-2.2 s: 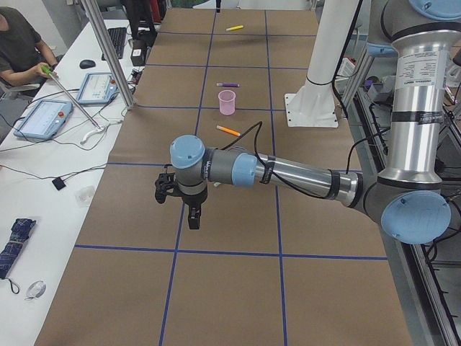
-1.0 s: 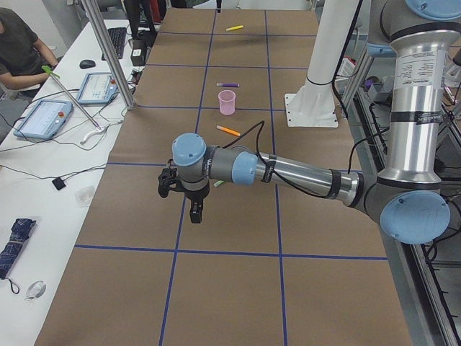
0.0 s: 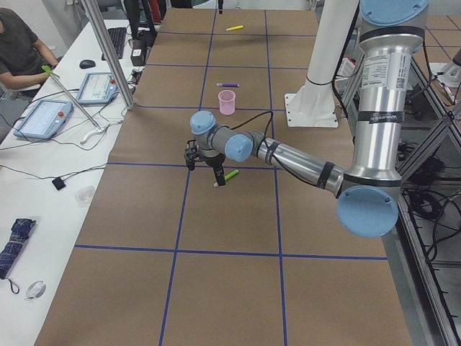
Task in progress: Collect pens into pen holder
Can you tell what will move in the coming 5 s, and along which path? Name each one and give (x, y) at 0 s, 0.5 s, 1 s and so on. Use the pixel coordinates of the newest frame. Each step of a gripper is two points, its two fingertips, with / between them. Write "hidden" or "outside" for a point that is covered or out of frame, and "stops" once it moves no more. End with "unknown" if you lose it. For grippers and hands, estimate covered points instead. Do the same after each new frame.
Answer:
green pen: (226, 178) (226, 178) (226, 178) (226, 178) (227, 179) (228, 164) (230, 133) (230, 107) (226, 97) (222, 87) (225, 94)
robot's left gripper: (223, 184)/(220, 167) (225, 182)/(220, 168) (227, 184)/(221, 171) (227, 185)/(221, 175) (226, 185)/(223, 178) (225, 181)/(224, 178) (227, 141)/(227, 138) (226, 102)/(227, 99) (222, 80)/(223, 78) (217, 81)/(219, 80) (217, 84)/(219, 83)

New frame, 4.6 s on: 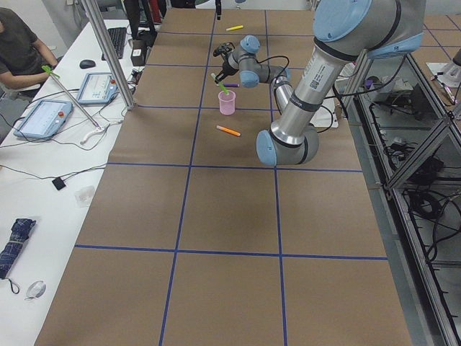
green pen: (220, 84) (227, 98) hidden hidden hidden hidden hidden hidden hidden hidden hidden
robot's left gripper: (217, 82)/(219, 81) (217, 85)/(220, 82) (212, 96)/(222, 87) (201, 121)/(211, 111) (187, 132)/(197, 120) (181, 136)/(192, 124) stops
robot's right gripper: (219, 20)/(218, 13) (219, 22)/(217, 15) (220, 24)/(219, 17) (225, 21)/(222, 14) (232, 23)/(228, 17) (234, 25)/(231, 20) (235, 27)/(232, 23) (233, 30)/(230, 25) (233, 30)/(230, 27) stops

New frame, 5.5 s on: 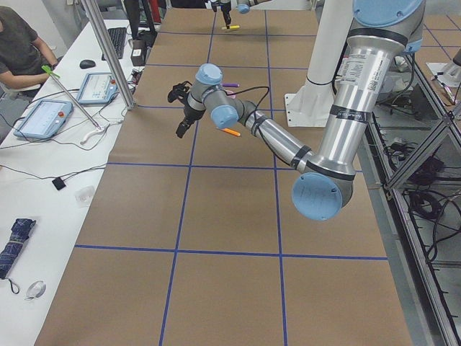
yellow pen: (230, 27) (218, 37) (206, 47) (209, 61) (216, 72) (222, 82) (226, 97) hidden hidden hidden hidden
robot's left gripper: (180, 137)/(191, 124) (179, 137)/(190, 123) (178, 141)/(189, 127) (177, 144)/(187, 129) (176, 144)/(186, 130) (176, 144)/(186, 129) (176, 143)/(186, 129) (185, 128)/(193, 113) (212, 126)/(219, 112) (220, 131)/(229, 121) (218, 130)/(227, 122)
robot's right gripper: (229, 29)/(228, 28) (212, 30)/(212, 29) (200, 46)/(201, 46) (204, 59)/(205, 59) (216, 72)/(216, 72) (218, 79)/(218, 78) (220, 82)/(221, 80) (217, 73)/(220, 69) (211, 56)/(214, 50) (213, 51)/(215, 45) (214, 51)/(216, 45)

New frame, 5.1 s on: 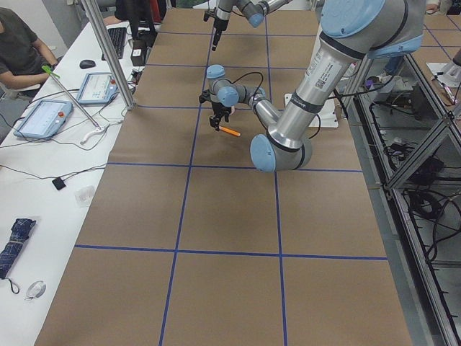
orange pen: (228, 130) (228, 130) (228, 130) (228, 130) (227, 129) (223, 108) (222, 96) (224, 98) (226, 101) stops
robot's left gripper: (218, 130)/(227, 122) (220, 132)/(227, 125) (221, 133)/(227, 127) (222, 133)/(227, 128) (223, 129)/(225, 128) (215, 105)/(217, 103) (215, 85)/(217, 84) (219, 82)/(221, 81) (217, 83)/(221, 81) (211, 83)/(219, 73) (196, 111)/(203, 99)
robot's right gripper: (214, 51)/(216, 45) (214, 51)/(216, 45) (214, 51)/(216, 45) (214, 51)/(216, 45) (214, 51)/(216, 45) (213, 51)/(216, 45) (213, 51)/(215, 45) (212, 51)/(215, 46) (213, 52)/(215, 46) (216, 61)/(218, 56) (219, 78)/(222, 72)

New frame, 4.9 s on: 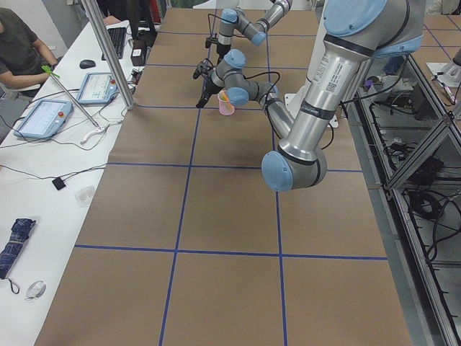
robot's left gripper: (198, 107)/(205, 94) (194, 121)/(201, 108) (194, 122)/(201, 109) (194, 122)/(201, 109) (193, 121)/(201, 109) (193, 122)/(201, 109) (194, 122)/(201, 109) (192, 121)/(199, 108) (191, 123)/(198, 110) (191, 128)/(198, 115) (191, 128)/(198, 115)
robot's right gripper: (219, 76)/(222, 70) (220, 83)/(222, 74) (221, 87)/(223, 79) (223, 87)/(224, 81) (224, 88)/(225, 83) (226, 87)/(226, 86) (225, 86)/(225, 84) (217, 72)/(217, 71) (217, 71)/(218, 70) (217, 78)/(218, 77) (219, 82)/(220, 80)

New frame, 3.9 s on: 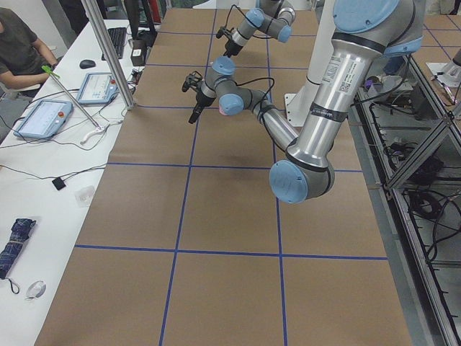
robot's left gripper: (191, 122)/(198, 110) (191, 128)/(198, 115) (191, 128)/(198, 115) (192, 128)/(198, 115) (188, 132)/(195, 119) (182, 161)/(192, 146) (183, 197)/(194, 178) (184, 221)/(194, 199) (194, 238)/(201, 213) stops
robot's right gripper: (217, 71)/(218, 70) (217, 77)/(218, 76) (219, 81)/(220, 80) (219, 83)/(222, 79) (217, 72)/(221, 65) (208, 46)/(210, 38) (208, 20)/(209, 13) (215, 13)/(214, 7) stops

